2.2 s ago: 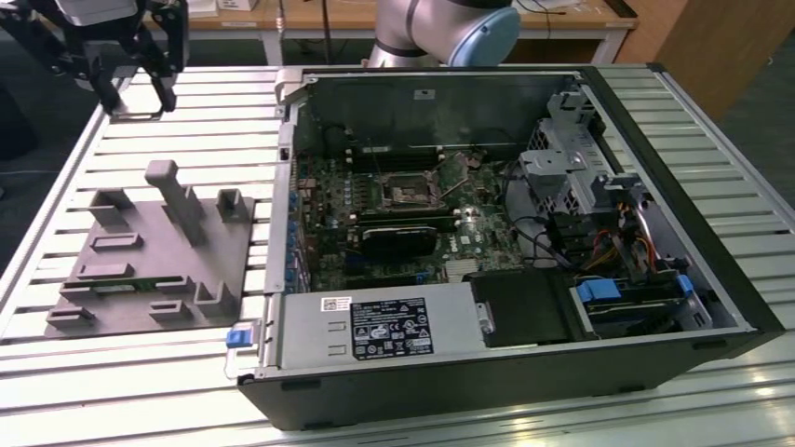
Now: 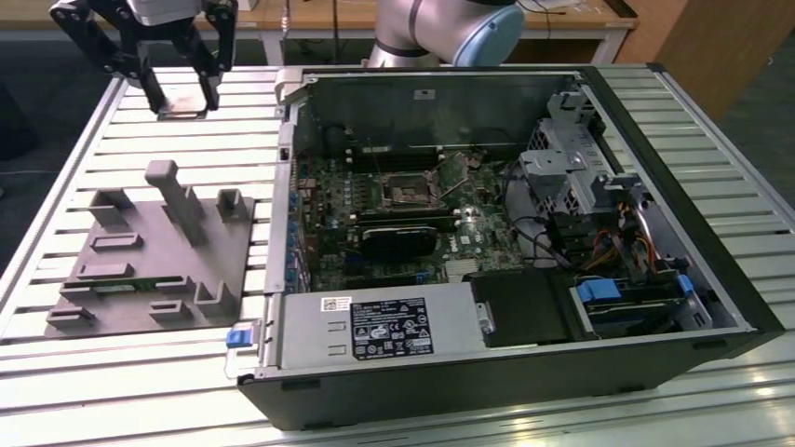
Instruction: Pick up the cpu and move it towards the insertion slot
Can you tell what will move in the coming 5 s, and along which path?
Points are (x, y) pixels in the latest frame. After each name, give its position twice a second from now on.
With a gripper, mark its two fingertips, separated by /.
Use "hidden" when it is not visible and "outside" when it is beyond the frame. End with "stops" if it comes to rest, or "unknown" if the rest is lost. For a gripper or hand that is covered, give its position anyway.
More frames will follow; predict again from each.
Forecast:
square silver cpu: (181, 104) (192, 104) (203, 104) (214, 103) (225, 102) (235, 102) (245, 102) (254, 101) (264, 100) (274, 100) (285, 99)
gripper: (218, 123)/(172, 125) (227, 123)/(182, 124) (237, 122)/(192, 124) (247, 122)/(202, 124) (257, 122)/(212, 123) (266, 121)/(222, 123) (275, 121)/(231, 122) (284, 120)/(240, 122) (293, 120)/(250, 122) (303, 120)/(259, 121) (313, 119)/(269, 121)

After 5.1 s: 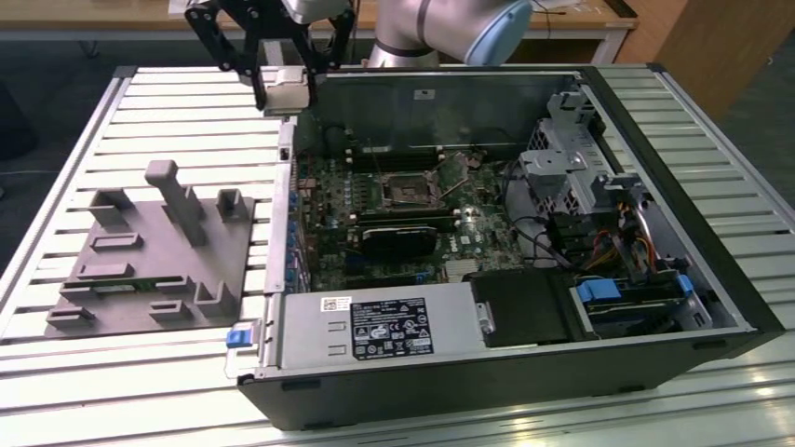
square silver cpu: (287, 99) (298, 98) (309, 98) (322, 97) (333, 95) (344, 93) (356, 91) (367, 88) (379, 83) (389, 81) (402, 77)
gripper: (314, 119)/(271, 121) (324, 119)/(282, 120) (335, 118)/(292, 120) (347, 118)/(305, 119) (364, 117)/(323, 118) (377, 114)/(335, 116) (381, 111)/(340, 112) (390, 106)/(350, 108) (398, 101)/(359, 103) (409, 97)/(371, 99) (420, 95)/(382, 96)

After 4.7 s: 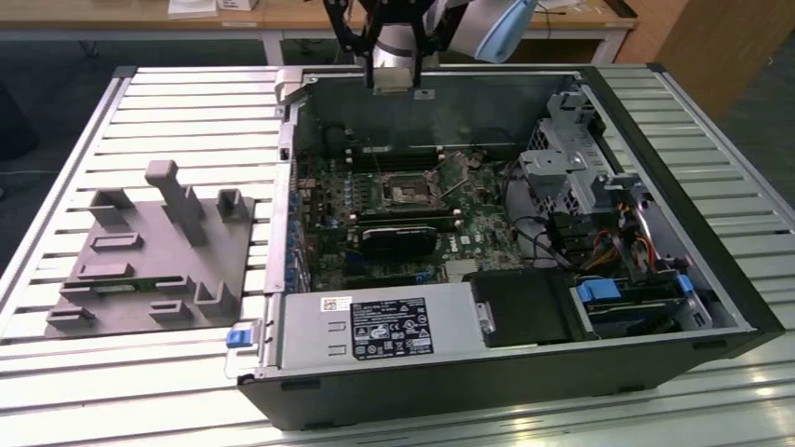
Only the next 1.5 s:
square silver cpu: (393, 79) (407, 77) (417, 75) (427, 73)
gripper: (413, 96)/(375, 98) (424, 94)/(386, 95) (435, 91)/(398, 93) (443, 89)/(406, 91)

